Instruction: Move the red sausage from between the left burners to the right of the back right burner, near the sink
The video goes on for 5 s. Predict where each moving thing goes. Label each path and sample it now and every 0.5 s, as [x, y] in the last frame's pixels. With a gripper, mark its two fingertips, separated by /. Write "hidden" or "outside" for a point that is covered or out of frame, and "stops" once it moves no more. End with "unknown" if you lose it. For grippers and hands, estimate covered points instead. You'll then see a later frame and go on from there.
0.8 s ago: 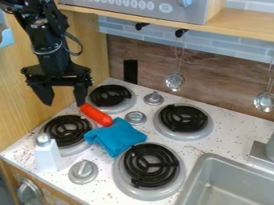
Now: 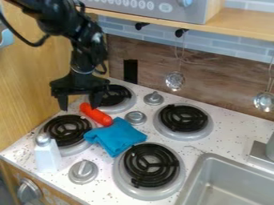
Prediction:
red sausage: [96, 114] [96, 114] [96, 114] [96, 114] [92, 111] [88, 108] [102, 109] [143, 117] [180, 130] [198, 135] [211, 138]
black robot gripper: [65, 111]/[94, 109] [72, 112]/[95, 107] [78, 112]/[96, 106] [83, 113]/[97, 105] [81, 113]/[94, 104] [79, 112]/[91, 104] [92, 114]/[108, 108] [133, 120]/[153, 122] [171, 131]/[190, 134] [190, 134]/[208, 139] [202, 138]/[223, 146]

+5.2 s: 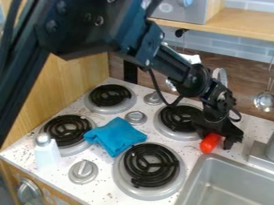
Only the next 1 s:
black robot gripper: [203, 140]/[226, 149] [178, 123]/[203, 133] [125, 119]/[150, 127]

